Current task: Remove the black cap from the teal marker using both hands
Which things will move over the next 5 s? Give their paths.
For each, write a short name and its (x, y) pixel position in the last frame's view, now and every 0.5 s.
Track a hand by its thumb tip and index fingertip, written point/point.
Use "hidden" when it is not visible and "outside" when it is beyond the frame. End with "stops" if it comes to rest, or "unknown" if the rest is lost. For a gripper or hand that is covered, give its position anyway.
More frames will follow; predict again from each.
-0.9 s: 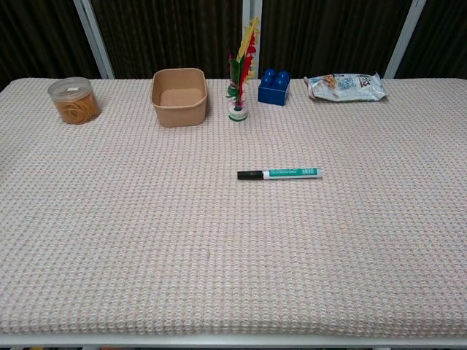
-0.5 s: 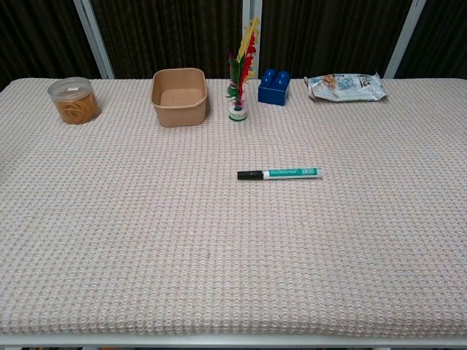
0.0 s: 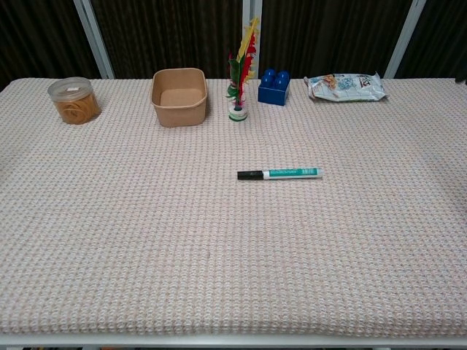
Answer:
teal marker: (287, 174) (287, 174) (287, 174) (287, 174) (287, 174) (290, 172) (289, 149) (291, 119) (296, 108) (287, 122) (259, 122)
black marker cap: (250, 175) (250, 175) (250, 175) (250, 175) (250, 175) (253, 173) (250, 148) (247, 117) (250, 106) (244, 121) (216, 120)
left robot hand: outside outside outside outside outside outside outside outside (76, 118)/(88, 74) (140, 126)/(147, 90) (160, 122)/(163, 93)
right robot hand: outside outside (335, 171)/(319, 157) (310, 176)/(297, 162) (300, 179)/(288, 166) (301, 178)/(290, 166) (300, 156)/(289, 143) (302, 127)/(291, 113) (307, 117)/(295, 101) (298, 131)/(286, 116) (270, 132)/(259, 116)

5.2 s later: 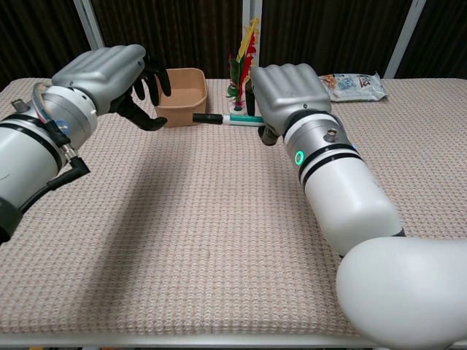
teal marker: (251, 121) (240, 121) (229, 122) (225, 122) (225, 125) (225, 127) (247, 121) (316, 141) (322, 167) (320, 177) (320, 177)
black marker cap: (207, 119) (196, 119) (186, 120) (182, 120) (182, 123) (182, 125) (163, 112) (109, 138) (107, 172) (107, 180) (107, 180)
left robot hand: (165, 120)/(168, 94) (166, 126)/(167, 101) (173, 126)/(173, 104) (173, 126)/(171, 111) (177, 127)/(175, 114) (179, 129)/(176, 119) (160, 115)/(156, 105) (105, 141)/(102, 131) (98, 169)/(96, 147) (90, 163)/(92, 122) outside
right robot hand: (262, 131)/(251, 114) (250, 131)/(240, 115) (239, 131)/(229, 116) (236, 132)/(226, 116) (236, 134)/(226, 119) (236, 136)/(226, 121) (256, 130)/(245, 115) (328, 150)/(316, 136) (339, 174)/(325, 153) (347, 183)/(328, 144) outside

